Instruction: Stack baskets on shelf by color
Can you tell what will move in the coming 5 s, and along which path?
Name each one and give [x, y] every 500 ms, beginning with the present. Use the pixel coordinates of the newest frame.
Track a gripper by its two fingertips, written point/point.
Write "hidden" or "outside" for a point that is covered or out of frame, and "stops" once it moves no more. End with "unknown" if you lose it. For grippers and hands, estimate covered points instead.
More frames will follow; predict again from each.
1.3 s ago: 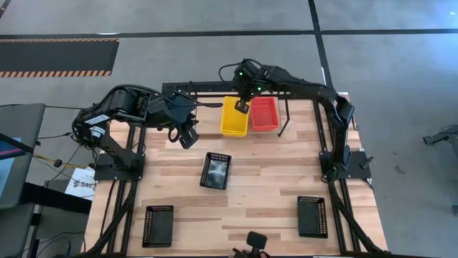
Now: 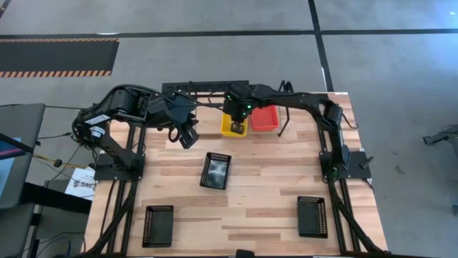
robot's left gripper: [195, 117]/[198, 121] [195, 117]/[198, 121] [195, 117]/[198, 121] [195, 118]/[197, 122] [186, 143]/[190, 145] [200, 160]/[203, 161] [206, 164]/[209, 165] [212, 156]/[215, 158] [199, 157]/[202, 159] [198, 154]/[203, 157] [199, 157]/[208, 160]
robot's right gripper: [232, 121]/[232, 121] [235, 114]/[235, 114] [235, 97]/[235, 97] [235, 104]/[235, 104] [261, 82]/[261, 82] [290, 81]/[291, 81] [292, 85]/[293, 82] stops

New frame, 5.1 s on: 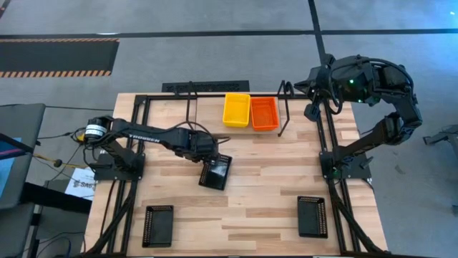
black plastic basket: [215, 171] [215, 171] [215, 171] [215, 171] [216, 172] [220, 168] [211, 134] [189, 122] [180, 121] [171, 121] [167, 121]
robot's left gripper: [201, 157]/[209, 160] [199, 161]/[207, 163] [200, 162]/[208, 164] [200, 165]/[208, 167] [206, 174]/[212, 176] [214, 173]/[214, 173] [199, 131]/[199, 131] [178, 121]/[178, 121] [165, 118]/[165, 118] [159, 120]/[159, 120] [158, 119]/[158, 119]
robot's right gripper: [293, 88]/[294, 85] [293, 88]/[294, 85] [293, 88]/[294, 85] [293, 89]/[294, 86] [293, 89]/[294, 87] [293, 90]/[294, 87] [289, 93]/[289, 93] [243, 112]/[243, 112] [226, 118]/[226, 118] [230, 127]/[230, 127] [237, 116]/[237, 116]

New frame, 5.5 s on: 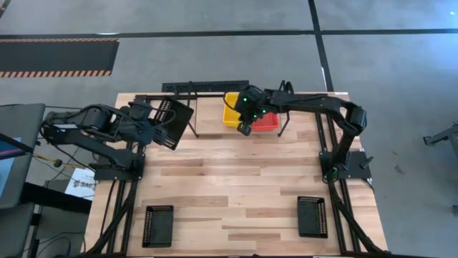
black plastic basket: [170, 123] [170, 123] [170, 123] [170, 123] [170, 123] [170, 123] [175, 118] [218, 125] [218, 133] [216, 126] [214, 119]
robot's left gripper: [160, 122]/[160, 122] [161, 122]/[161, 122] [161, 122]/[161, 122] [161, 122]/[161, 122] [161, 122]/[161, 122] [161, 123]/[161, 123] [165, 120]/[165, 120] [207, 127]/[207, 127] [206, 138]/[206, 138] [204, 127]/[204, 127] [204, 122]/[204, 122]
robot's right gripper: [237, 119]/[237, 119] [245, 127]/[245, 127] [237, 124]/[237, 124] [235, 143]/[235, 143] [239, 138]/[239, 138] [239, 130]/[239, 130] [243, 133]/[243, 133] [275, 106]/[275, 106] [302, 103]/[302, 103] [325, 102]/[325, 102] [357, 101]/[357, 101]

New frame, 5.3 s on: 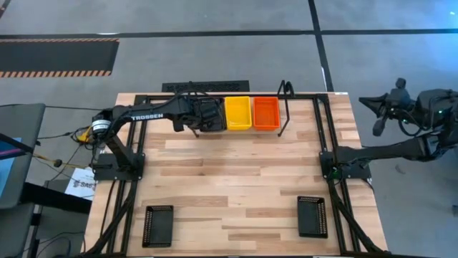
robot's left gripper: [202, 122]/[202, 122] [204, 115]/[204, 115] [205, 118]/[205, 118] [205, 118]/[205, 118] [204, 117]/[207, 117] [210, 111]/[213, 112] [208, 139]/[211, 140] [190, 184]/[193, 184] [176, 196]/[179, 197] [165, 199]/[172, 200] [159, 208]/[166, 208]
robot's right gripper: [357, 100]/[357, 100] [357, 98]/[357, 98] [357, 96]/[357, 96] [357, 96]/[357, 96] [357, 96]/[357, 96] [356, 97]/[356, 97] [357, 95]/[357, 95] [357, 92]/[357, 92] [353, 92]/[353, 92] stops

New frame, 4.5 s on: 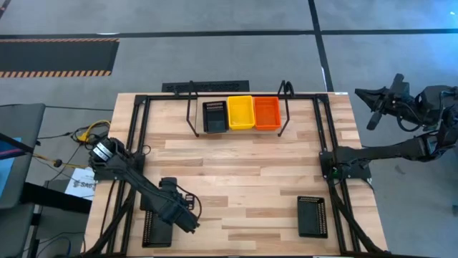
robot's left gripper: [165, 199]/[172, 200] [159, 208]/[166, 208] [155, 186]/[161, 186] [164, 197]/[169, 197] [148, 210]/[153, 213] [150, 200]/[154, 203] [157, 207]/[161, 208] [158, 205]/[159, 205] [161, 198]/[162, 199] [160, 200]/[162, 207] [163, 205]/[163, 212]
robot's right gripper: [353, 91]/[353, 91] [354, 90]/[354, 90] [355, 88]/[355, 88] [354, 88]/[354, 88] [345, 92]/[345, 92] [335, 98]/[335, 98] stops

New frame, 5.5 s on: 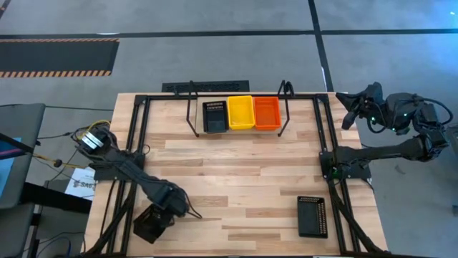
black plastic basket: [153, 223] [155, 229] [172, 215] [194, 183] [209, 139] [216, 111] [213, 108] [214, 108] [214, 112] [215, 116] [215, 117]
robot's left gripper: [163, 206]/[164, 213] [165, 210]/[166, 214] [173, 201]/[173, 201] [182, 164]/[182, 164] [195, 122]/[195, 122] [218, 85]/[218, 85] [209, 91]/[209, 91] [213, 92]/[213, 92] [215, 96]/[215, 96] [217, 102]/[217, 102] [217, 102]/[217, 102]

